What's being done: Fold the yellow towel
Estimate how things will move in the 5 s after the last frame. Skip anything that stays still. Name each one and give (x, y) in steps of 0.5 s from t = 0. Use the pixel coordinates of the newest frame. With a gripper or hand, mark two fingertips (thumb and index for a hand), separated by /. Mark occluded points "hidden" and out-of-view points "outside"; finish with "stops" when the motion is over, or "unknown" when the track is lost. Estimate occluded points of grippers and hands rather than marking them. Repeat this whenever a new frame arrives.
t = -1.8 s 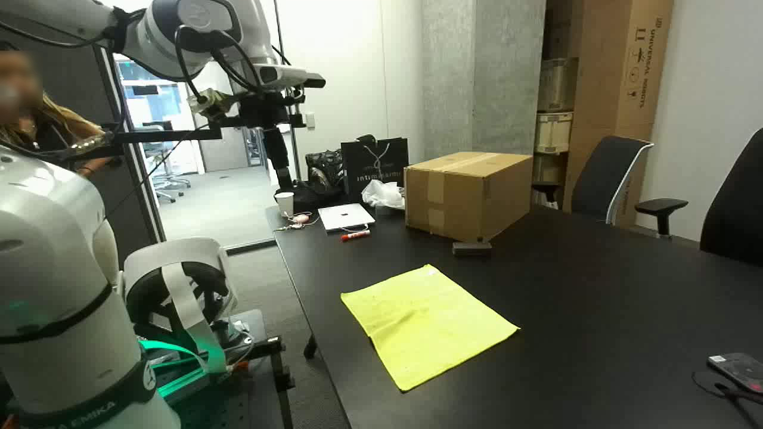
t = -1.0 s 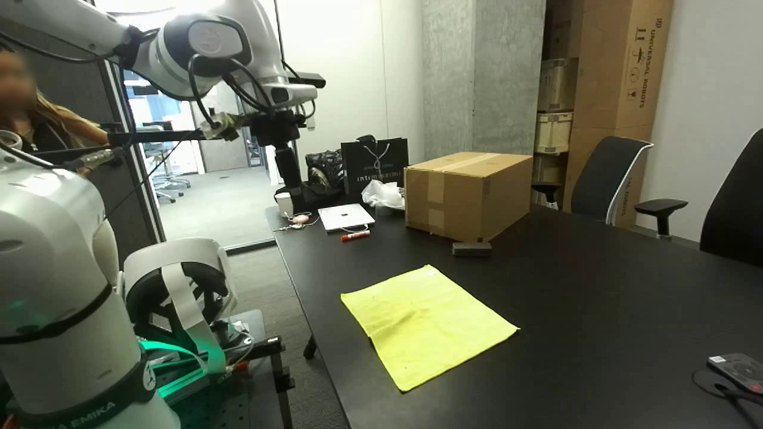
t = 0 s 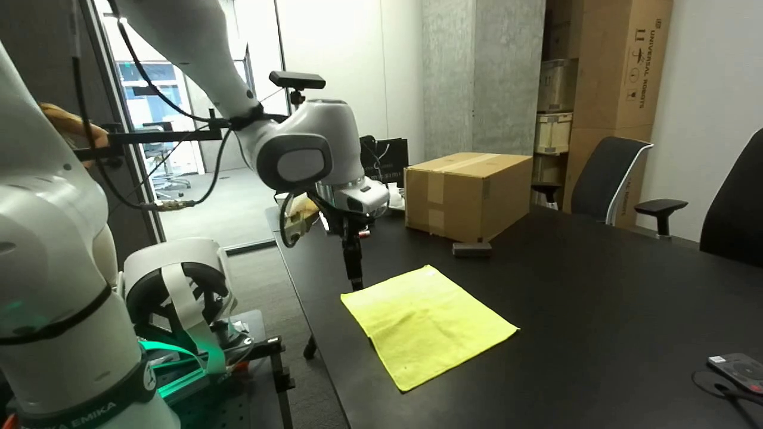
gripper: (359, 286)/(356, 262) (357, 341)/(362, 309) (356, 366)/(370, 329) (370, 381)/(380, 342) (399, 405)/(402, 364) (422, 400)/(419, 361) (414, 389)/(408, 355) (413, 390)/(406, 356) (405, 372)/(401, 354) (396, 352)/(395, 350) (397, 336)/(397, 335)

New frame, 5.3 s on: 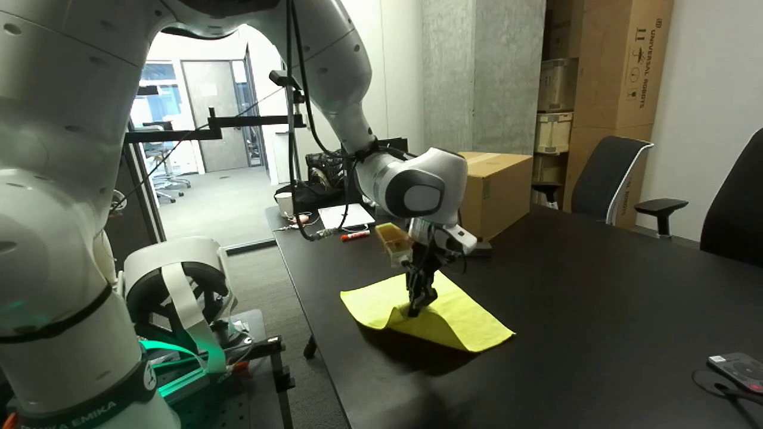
gripper: (413, 317)/(413, 316) (437, 293)/(437, 292) (464, 289)/(462, 287) (484, 294)/(473, 282) (439, 284)/(421, 273) (391, 283)/(369, 274) (374, 298)/(347, 289) (374, 311)/(345, 302) (379, 311)/(348, 303) (375, 311)/(345, 304) (376, 314)/(352, 309)

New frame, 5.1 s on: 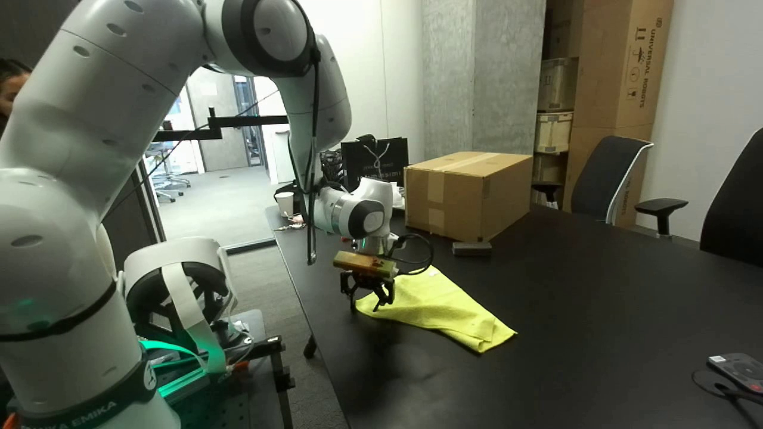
operator's hand: outside outside outside (156, 183)/(164, 188) (174, 192)/(183, 195) (172, 194)/(180, 198) outside outside outside (129, 227)/(137, 230) (142, 231)/(151, 233)
gripper: (375, 314)/(353, 309) (369, 309)/(365, 308) (377, 294)/(375, 293) (407, 271)/(405, 271) (439, 245)/(437, 245) (433, 254)/(431, 254) (446, 242)/(430, 248) (461, 239)/(430, 247) (446, 260)/(415, 261) (411, 270)/(389, 264) (372, 275)/(357, 263)

